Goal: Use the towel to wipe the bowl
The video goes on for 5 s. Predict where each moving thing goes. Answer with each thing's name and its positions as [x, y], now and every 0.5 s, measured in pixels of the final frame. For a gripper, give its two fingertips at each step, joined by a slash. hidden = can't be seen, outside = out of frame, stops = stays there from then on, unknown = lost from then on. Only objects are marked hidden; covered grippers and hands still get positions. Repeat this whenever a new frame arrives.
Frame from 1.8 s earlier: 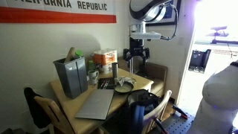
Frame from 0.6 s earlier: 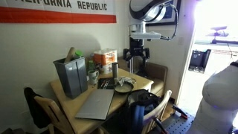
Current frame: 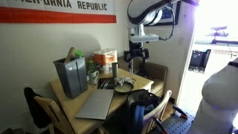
gripper: [143, 66]/[130, 68] [137, 67]/[127, 70] [134, 70]/[125, 72] [134, 71]/[125, 73] [133, 72]/[124, 74] [131, 73]/[124, 75] [132, 75]/[124, 76] [131, 78]/[124, 79] [131, 79]/[125, 80] [130, 80]/[128, 80] [129, 80]/[128, 80]

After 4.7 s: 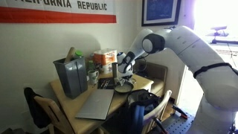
gripper: [129, 81]/[128, 81] [127, 77]/[126, 77] [121, 68]/[121, 68] [120, 65]/[118, 65] [129, 68]/[122, 70] [129, 75]/[122, 77] [129, 78]/[121, 79] [129, 80]/[124, 81] [127, 80]/[126, 80] [124, 73]/[123, 73] [116, 70]/[116, 70]

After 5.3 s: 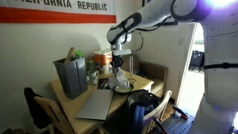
grey-white towel: [119, 80] [121, 84] [123, 87] stops
gripper: [118, 72]/[117, 72] [127, 77]/[126, 77] [126, 81]/[125, 81] [129, 87]/[128, 87] [127, 82]/[126, 82] [120, 87]/[119, 87] [126, 88]/[125, 89] [130, 83]/[130, 83] [127, 86]/[127, 87] [123, 92]/[122, 92] [131, 90]/[130, 90]

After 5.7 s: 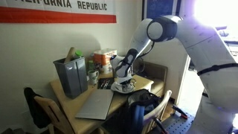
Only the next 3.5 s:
grey-white towel: [123, 87] [122, 86] [122, 83] [122, 76] [123, 76] [125, 79] stops
gripper: [128, 86]/[128, 86] [123, 85]/[123, 85] [121, 74]/[121, 74] [122, 65]/[122, 65] [126, 66]/[125, 66] [127, 71]/[123, 72] [127, 67]/[119, 69] [127, 62]/[119, 66]

